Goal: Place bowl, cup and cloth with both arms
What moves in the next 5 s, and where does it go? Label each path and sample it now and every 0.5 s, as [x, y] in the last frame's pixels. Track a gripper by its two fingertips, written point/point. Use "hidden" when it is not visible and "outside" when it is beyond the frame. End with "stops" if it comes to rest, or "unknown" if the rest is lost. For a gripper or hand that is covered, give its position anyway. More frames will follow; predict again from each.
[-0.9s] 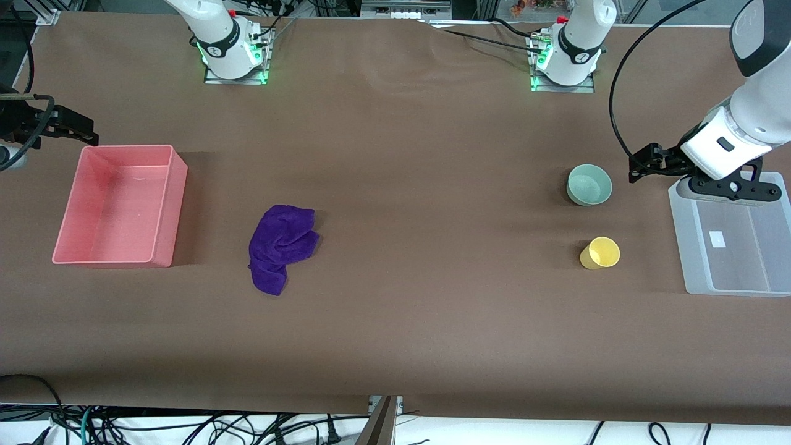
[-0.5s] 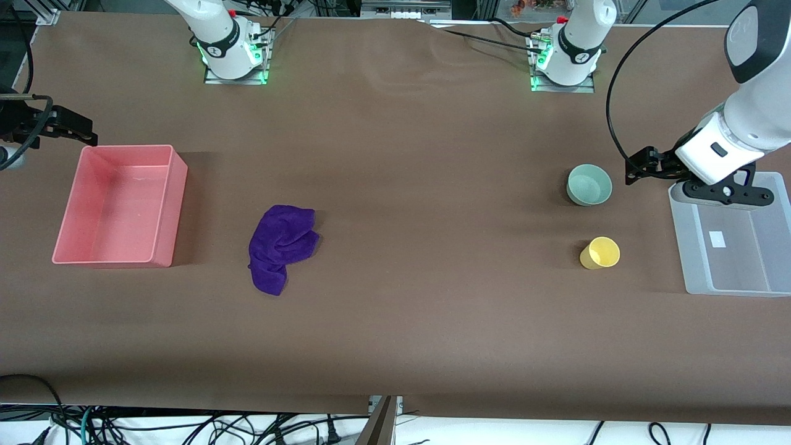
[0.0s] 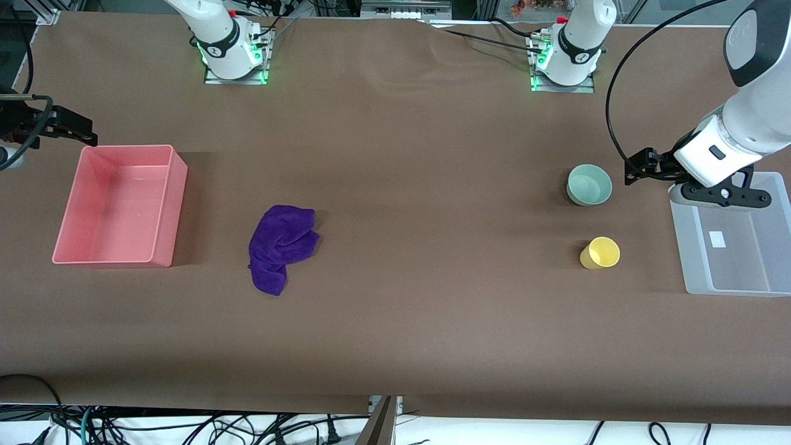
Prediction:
green bowl: [590, 185] [590, 185] [590, 185] [590, 185] [590, 185] [593, 189] [686, 180] [725, 213] [724, 227] [723, 229] hidden
purple cloth: [282, 246] [282, 246] [282, 246] [282, 246] [282, 246] [282, 246] [282, 246] [278, 249] [215, 244] [121, 219] [123, 215]
robot's left gripper: [628, 179]/[674, 185] [630, 157]/[672, 167] [633, 176]/[667, 195] [595, 188]/[622, 205] [596, 195]/[606, 202] [609, 200]/[611, 201] [704, 193]/[705, 194] [750, 227]/[751, 228] [744, 236]/[747, 238] [740, 228]/[764, 247] [657, 240]/[690, 260]
robot's right gripper: [40, 144]/[93, 141] [40, 144]/[93, 141] [45, 147]/[97, 145] [137, 206]/[179, 199] [220, 243]/[256, 238] [244, 252]/[277, 247] [257, 249]/[281, 246] [265, 253]/[268, 253] [207, 235]/[210, 234] [100, 204]/[103, 202] [93, 198]/[96, 196]

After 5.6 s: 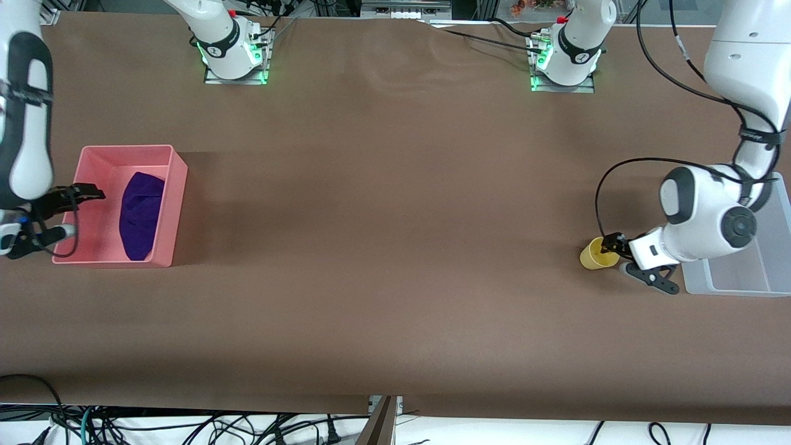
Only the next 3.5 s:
yellow cup: [599, 253] [601, 252] [669, 232] [721, 220] [732, 222] [728, 228] stops
robot's left gripper: [603, 249]/[631, 263] [607, 255]/[613, 258] [651, 242]/[652, 243] [746, 222]/[748, 222] [744, 229]/[748, 232] [732, 221]/[760, 240] [662, 197]/[700, 214] [636, 179]/[681, 192]
robot's right gripper: [79, 205]/[102, 195] [79, 183]/[121, 175] [30, 152]/[84, 147] [28, 137]/[81, 132] [38, 137]/[90, 132] [41, 138]/[93, 133] stops

